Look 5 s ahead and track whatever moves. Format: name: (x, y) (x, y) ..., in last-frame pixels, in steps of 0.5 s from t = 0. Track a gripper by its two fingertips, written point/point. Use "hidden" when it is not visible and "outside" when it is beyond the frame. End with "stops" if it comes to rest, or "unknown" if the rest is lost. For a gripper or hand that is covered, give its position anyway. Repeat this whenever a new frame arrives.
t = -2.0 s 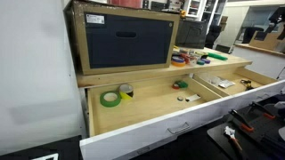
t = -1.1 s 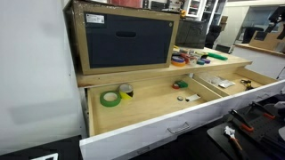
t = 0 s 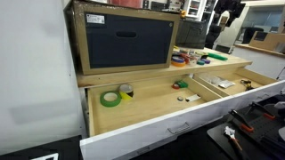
gripper: (226, 26)/(215, 23) (202, 33)/(191, 32) (191, 41)/(183, 44) (190, 44)/(182, 48) (186, 49)/(178, 53) (175, 82)/(165, 86) (168, 90)/(157, 93) (161, 89)/(148, 91) (156, 93)/(141, 94) (155, 90)/(140, 89) (154, 92)/(140, 90)

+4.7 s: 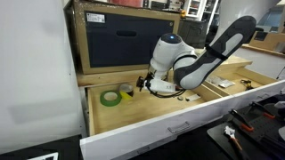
yellow and black tape roll: (126, 92) (126, 92) (126, 92) (126, 92) (127, 92) (128, 95) (140, 99) (157, 95) (175, 87) (190, 78) (203, 71)
gripper: (155, 92)/(140, 90) (151, 92)/(136, 90) (143, 90)/(129, 86) (142, 93)/(128, 89) (140, 94)/(129, 92) (135, 98)/(132, 98) (144, 102)/(143, 102) (162, 102)/(161, 102) (181, 91)/(180, 91) (195, 84)/(194, 83) (209, 76)/(208, 76)

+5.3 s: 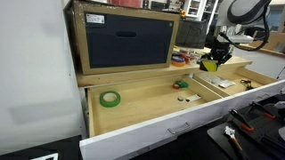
yellow and black tape roll: (209, 65) (216, 55) (218, 53) (219, 51) (219, 48) (219, 49) (219, 51) (218, 54) (217, 55) (215, 56) (214, 57)
gripper: (214, 70)/(213, 70) (221, 61)/(220, 60) (222, 59)/(221, 59) (223, 58)/(222, 58) (225, 54)/(224, 53) (221, 53)/(220, 53) (225, 54)/(224, 54) (224, 58)/(223, 58) (219, 58)/(218, 58) (220, 58)/(219, 58) (219, 63)/(218, 62)

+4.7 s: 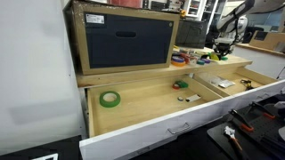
gripper: (220, 60)/(219, 60) (219, 62)/(218, 62) (223, 60)/(215, 59) (225, 49)/(213, 47) (218, 49)/(208, 47) (219, 52)/(207, 51) (231, 43)/(218, 42) (240, 31)/(227, 30) (242, 20)/(228, 17) (251, 14)/(236, 11) (257, 19)/(241, 16)

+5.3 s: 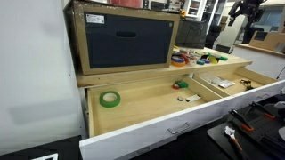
gripper: (244, 30)/(229, 26) (213, 55)/(199, 52) (210, 66)/(196, 64) (213, 76)/(200, 75) (214, 80)/(201, 80) (214, 81)/(201, 81) (206, 83)/(193, 85) (196, 84)/(184, 87) (188, 84)/(179, 88) (188, 88)/(181, 93) (186, 89)/(180, 95)

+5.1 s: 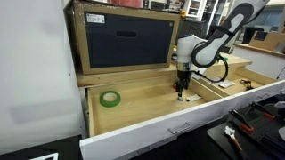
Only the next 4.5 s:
small blue tape roll: (180, 99) (180, 99) (180, 99) (180, 97) (180, 93) (185, 87) (195, 76) (200, 69) (200, 64) (200, 59)
gripper: (185, 89)/(180, 96) (182, 92)/(178, 99) (182, 96)/(179, 102) (181, 98)/(180, 100) (180, 96)/(179, 97) (184, 86)/(183, 86) (196, 75)/(195, 76) (202, 67)/(200, 67) (201, 61)/(200, 61) (201, 56)/(199, 56)

